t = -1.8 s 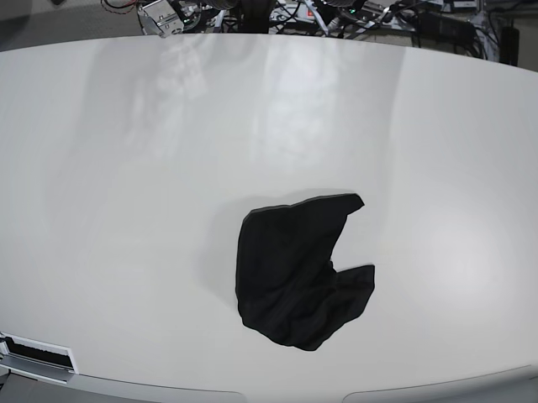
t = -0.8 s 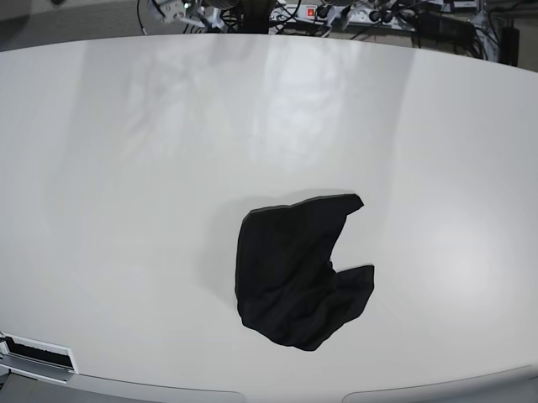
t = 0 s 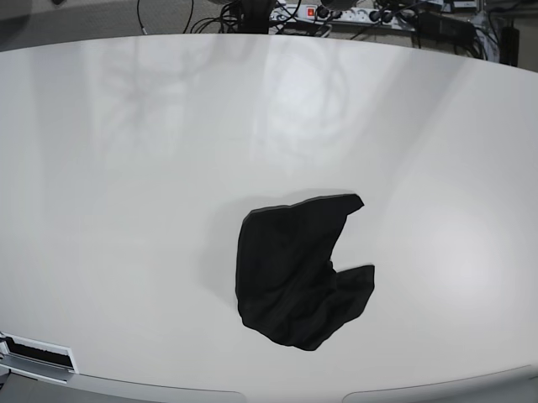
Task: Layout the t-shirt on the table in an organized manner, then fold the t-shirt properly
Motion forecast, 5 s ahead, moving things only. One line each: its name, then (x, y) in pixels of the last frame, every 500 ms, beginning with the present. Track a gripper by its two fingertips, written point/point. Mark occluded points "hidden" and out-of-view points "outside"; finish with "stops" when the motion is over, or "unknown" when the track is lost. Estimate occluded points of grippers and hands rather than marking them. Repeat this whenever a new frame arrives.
black t-shirt: (298, 270) (298, 270) (298, 270) (298, 270) (301, 272) (314, 253) (330, 217) (331, 209) (333, 208) stops
robot's left gripper: outside (396, 76)/(396, 76) (400, 140)/(399, 140) (389, 165)/(389, 165) (390, 164)/(389, 164) (390, 164)/(389, 164) (390, 163)/(390, 163) (386, 169)/(376, 164) (366, 146)/(366, 146) stops
robot's right gripper: outside (180, 35)/(179, 36) (209, 131)/(207, 132) (252, 199)/(251, 200) (283, 242)/(260, 260) (332, 231)/(330, 233) (392, 110)/(380, 144) (391, 136)/(376, 181) (406, 222)/(385, 266) (375, 242)/(360, 266) (356, 266)/(356, 267)

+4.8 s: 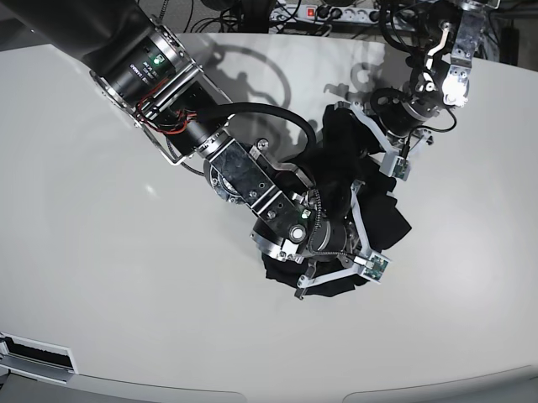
black t-shirt: (336, 206) (336, 206) (336, 206) (336, 208) (336, 212) (269, 210) (262, 198) (244, 181) (250, 185) stops
robot's left gripper: (366, 146)/(366, 146) (366, 146)/(366, 146) (366, 146)/(366, 146) (366, 146)/(366, 146) (377, 146)/(376, 146) (423, 154)/(423, 154) (456, 159)/(455, 159) (463, 164)/(441, 155) stops
robot's right gripper: (358, 254)/(358, 255) (376, 286)/(374, 288) (347, 243)/(330, 270) (339, 268)/(337, 271) (316, 293)/(313, 297) (181, 286)/(177, 289) (166, 265)/(163, 268) (147, 217)/(117, 239) (196, 235)/(166, 259) (197, 267)/(173, 274) (214, 268)/(197, 271)

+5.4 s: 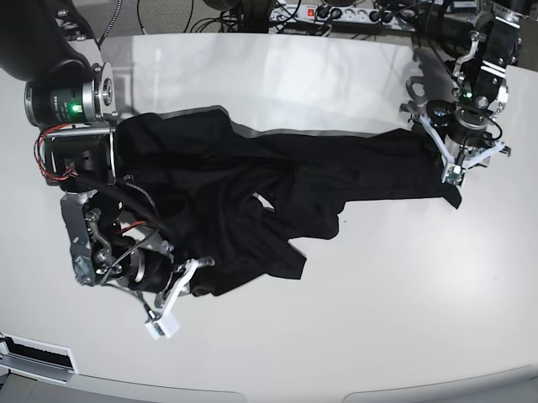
black t-shirt: (248, 190) (245, 182) (231, 185) (200, 204) (177, 192) (182, 164) (190, 158) (194, 152) (192, 171) (205, 195) (215, 228)
robot's left gripper: (464, 163)/(442, 155) (473, 170)/(452, 161) (474, 166)/(452, 157) (452, 147)/(430, 140) (425, 144)/(403, 140) (381, 194)/(362, 187) (280, 232)/(258, 221) (232, 194)/(215, 182) (250, 244)/(249, 243) (361, 273)/(360, 272) (417, 336)/(415, 335)
robot's right gripper: (216, 288)/(214, 289) (179, 287)/(177, 289) (201, 236)/(198, 240) (70, 307)/(67, 310) (42, 331)/(39, 334) (140, 276)/(137, 279) (148, 270)/(145, 273) (148, 270)/(145, 273) (122, 294)/(119, 297) (59, 301)/(57, 302) (54, 347)/(52, 348)

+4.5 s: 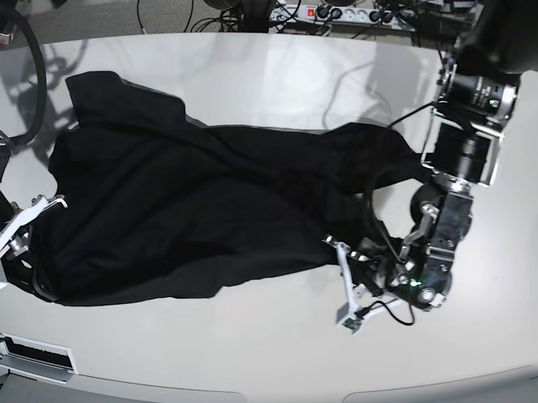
black t-shirt: (205, 195) (215, 228) (245, 221) (274, 213) (286, 200) (286, 193) (286, 193) (286, 195) (283, 198) stops
robot's left gripper: (361, 273)/(360, 272) (417, 336)/(415, 335) outside (407, 206)/(407, 205) (428, 146)/(425, 143) (440, 151)/(429, 139) (440, 153)/(429, 142) (438, 153)/(427, 142) (442, 193)/(431, 183) (453, 163)/(442, 153) (454, 190)/(444, 188)
robot's right gripper: (59, 301)/(57, 302) (54, 347)/(52, 348) (58, 366)/(56, 368) (159, 155)/(158, 158) (146, 135)/(133, 160) (158, 179)/(137, 200) (153, 186)/(136, 188) (174, 192)/(172, 192) (153, 254)/(152, 255) (179, 205)/(178, 207) (196, 197)/(194, 199)

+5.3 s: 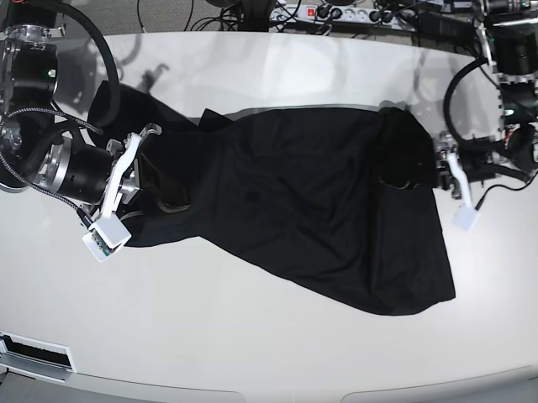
black t-shirt: (282, 197) (282, 199) (282, 200) (282, 201) (282, 202) (282, 203) (281, 204) (272, 207) (258, 212) (275, 201) (270, 238)
robot's left gripper: (399, 181)/(390, 179) (396, 167)/(379, 160) (404, 164)/(404, 164) (425, 194)/(425, 194) (431, 169)/(404, 162) (424, 167)/(403, 163) (435, 189)/(433, 188) (443, 218)/(441, 217) (475, 235)/(473, 233) (514, 266)/(513, 264) (463, 157)/(462, 155)
robot's right gripper: (190, 202)/(189, 204) (186, 204)/(184, 205) (186, 206)/(184, 208) (177, 207)/(175, 209) (176, 208)/(175, 209) (177, 210)/(175, 211) (172, 210)/(171, 212) (155, 219)/(153, 221) (97, 244)/(96, 245) (110, 215)/(109, 217) (161, 136)/(159, 138)

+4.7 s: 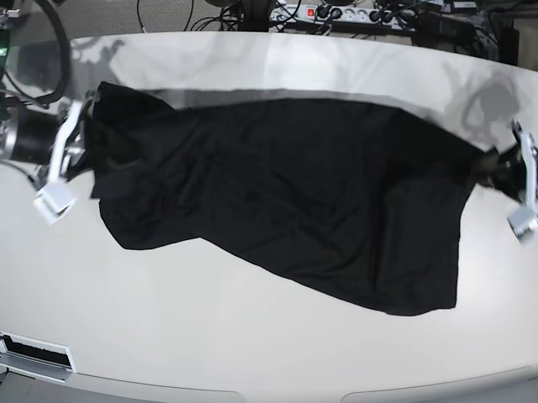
black t-shirt: (291, 193) (256, 269) (277, 361) (271, 235) (273, 227) (278, 215) (276, 202) (273, 196) stops
robot's left gripper: (482, 180)/(480, 178) (535, 389)/(533, 388) outside (523, 258)/(522, 258) (514, 204)/(513, 204) (515, 167)/(515, 167) (505, 161)/(504, 161) (504, 163)/(503, 163) (504, 166)/(503, 166) stops
robot's right gripper: (142, 154)/(141, 156) (53, 365)/(52, 366) (42, 327)/(41, 328) (111, 224)/(110, 225) (118, 174)/(117, 175) (140, 133)/(139, 134) (159, 96)/(159, 97) (167, 75)/(153, 107) (144, 94)/(121, 118) (128, 97)/(101, 101) (145, 101)/(124, 101)

